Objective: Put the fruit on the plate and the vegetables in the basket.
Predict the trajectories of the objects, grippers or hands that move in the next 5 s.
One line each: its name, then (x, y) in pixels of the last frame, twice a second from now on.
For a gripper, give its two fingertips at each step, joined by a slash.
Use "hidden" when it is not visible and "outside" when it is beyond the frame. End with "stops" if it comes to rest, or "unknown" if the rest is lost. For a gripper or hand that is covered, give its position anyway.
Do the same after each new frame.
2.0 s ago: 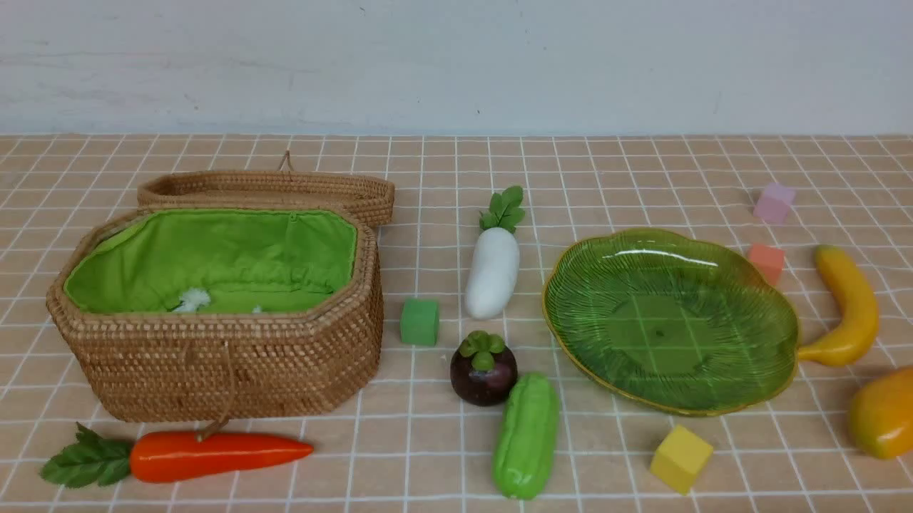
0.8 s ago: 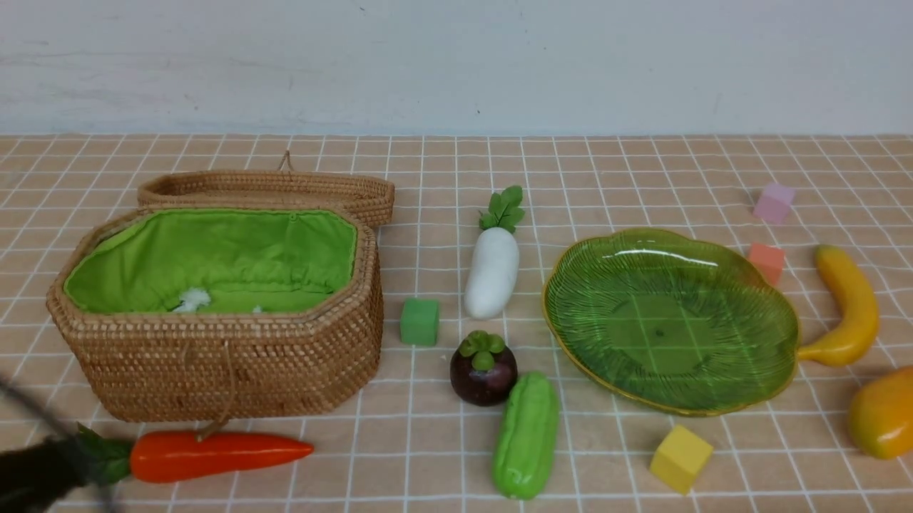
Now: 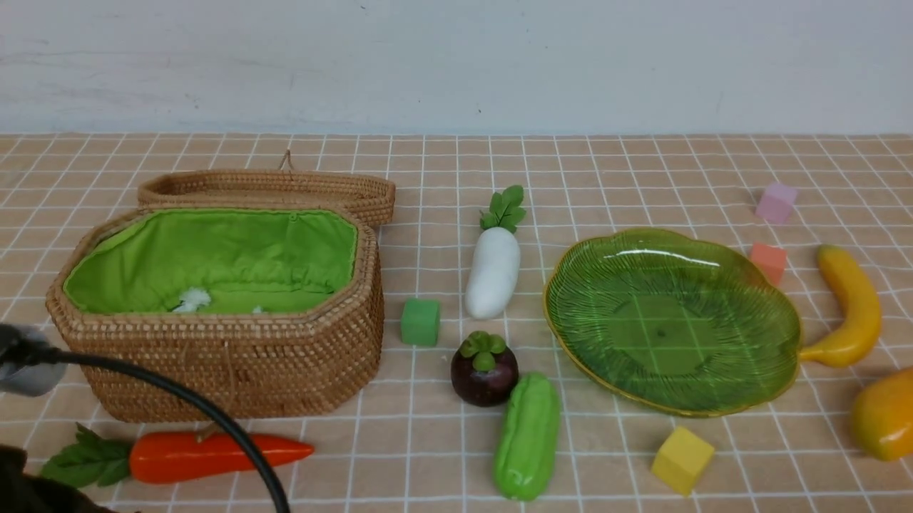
orange carrot with leaves: (183, 456) (183, 456) (183, 456) (185, 464) (191, 485) (191, 313) (196, 224) (224, 296) (229, 294) stops
white radish with leaves: (494, 259) (494, 259) (494, 259) (494, 259) (494, 259) (494, 259) (494, 259) (493, 259) (491, 259) (490, 258) (493, 221)
robot's left gripper: outside (190, 503)/(190, 503) (157, 444)/(166, 493) (174, 443)/(173, 508) (165, 482)/outside (188, 332)/(196, 390) (186, 195)/(192, 244) (186, 207)/(227, 254) (466, 226)/(481, 232) (462, 255)/(513, 271) (473, 269)/(514, 281)

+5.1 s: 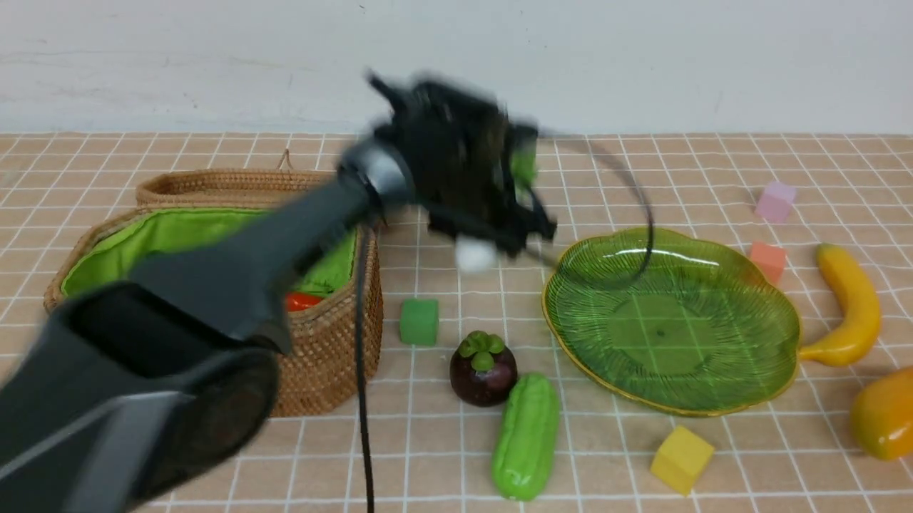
white radish with leaves: (494, 212) (340, 115) (260, 229) (260, 312) stops
dark purple mangosteen: (484, 370) (484, 370) (484, 370) (484, 370) (484, 370) (489, 362) (497, 341) (505, 321) stops
robot's left gripper: (473, 230)/(515, 242) (255, 141)/(278, 186) (183, 185)/(206, 242) (361, 222)/(362, 224) (468, 331)/(470, 394) (483, 339)/(484, 394) (481, 323)/(490, 376) (618, 254)/(631, 267) (512, 252)/(534, 288) (516, 270)/(536, 324) (496, 300)/(514, 346)

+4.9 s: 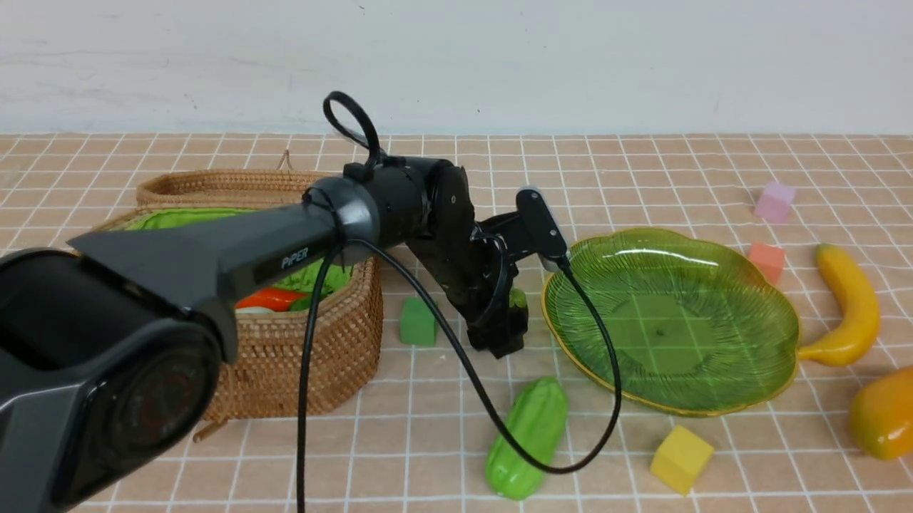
dark purple mangosteen: (501, 316) (537, 307) (573, 297) (601, 285) (609, 274) (598, 280) stops
light green cucumber: (528, 437) (528, 437) (528, 437) (528, 437) (523, 436) (461, 384) (286, 211) (270, 247) (263, 270) (270, 270) (277, 271)
robot's left gripper: (499, 303)/(517, 349) (572, 231)/(612, 272) (646, 283)/(693, 336) (540, 310)/(570, 327) (503, 395)/(568, 437) (471, 412)/(512, 445) (232, 186)/(254, 231) (226, 188)/(269, 231) (304, 296)/(304, 296) (170, 383)/(170, 383) (137, 366)/(137, 366)
robot's right gripper: outside outside outside outside outside outside outside outside (910, 356)/outside outside (841, 394)/(906, 435)

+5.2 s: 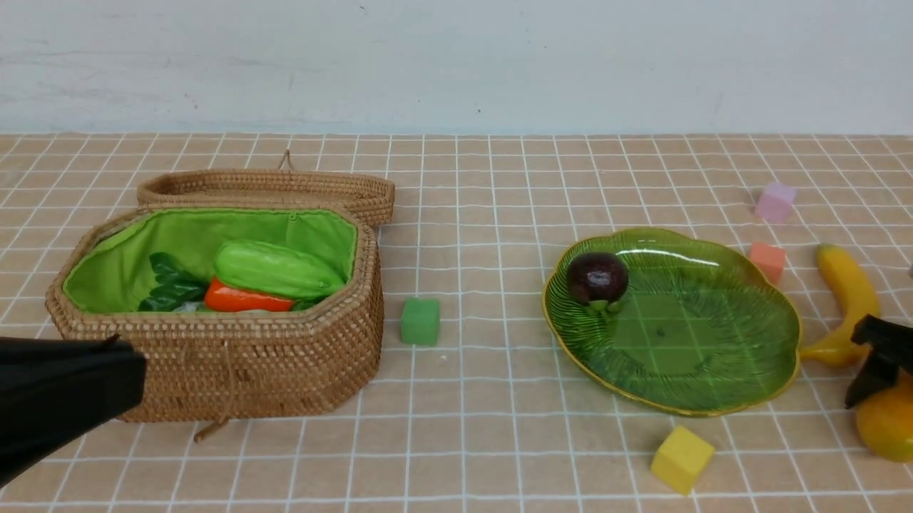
orange-yellow mango: (896, 413) (770, 307) (687, 300) (681, 287) (675, 283) stops
yellow banana: (852, 309) (852, 309) (852, 309) (851, 310) (821, 320) (748, 341) (705, 353) stops
robot's left gripper: (136, 373)/(136, 373) (139, 323)/(139, 323) (139, 319)/(139, 319) (138, 321)/(139, 322) (138, 333)/(139, 334) (138, 339)/(139, 341) (6, 399)/(8, 402) (76, 508)/(78, 511) outside outside outside
robot's right gripper: (843, 401)/(904, 433) (671, 266)/(722, 279) (722, 270)/(789, 283) (811, 309)/(870, 329) (853, 321)/(891, 329) (707, 305)/(748, 321) (811, 283)/(859, 292) outside outside outside outside

